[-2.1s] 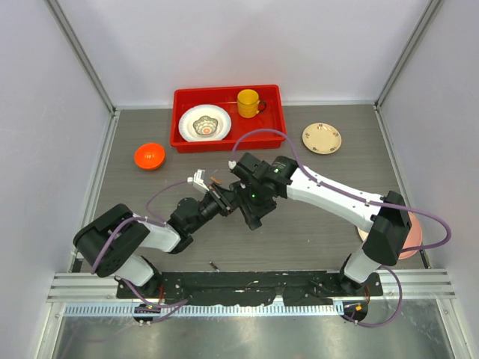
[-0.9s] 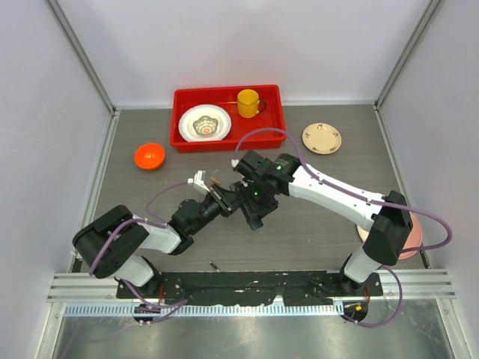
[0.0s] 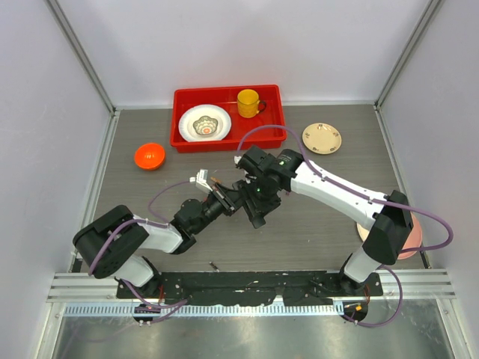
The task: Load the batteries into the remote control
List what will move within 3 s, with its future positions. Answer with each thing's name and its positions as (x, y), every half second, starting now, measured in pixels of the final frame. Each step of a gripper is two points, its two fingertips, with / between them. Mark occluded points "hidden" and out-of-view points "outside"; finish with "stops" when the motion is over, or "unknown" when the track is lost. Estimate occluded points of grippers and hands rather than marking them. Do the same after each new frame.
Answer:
black remote control: (249, 204) (251, 205) (248, 201) (240, 192) (244, 196) stops
robot's left gripper: (253, 194)/(254, 193) (254, 194)/(255, 193) (251, 188)/(252, 188) (247, 171)/(251, 171) (243, 189)/(246, 191) (241, 185)/(261, 197) (222, 168)/(252, 173)
robot's right gripper: (252, 218)/(262, 214) (253, 218)/(263, 214) (256, 204)/(272, 197) (284, 201)/(302, 198) (297, 195)/(316, 194) (303, 199)/(324, 197) (299, 196)/(318, 195)

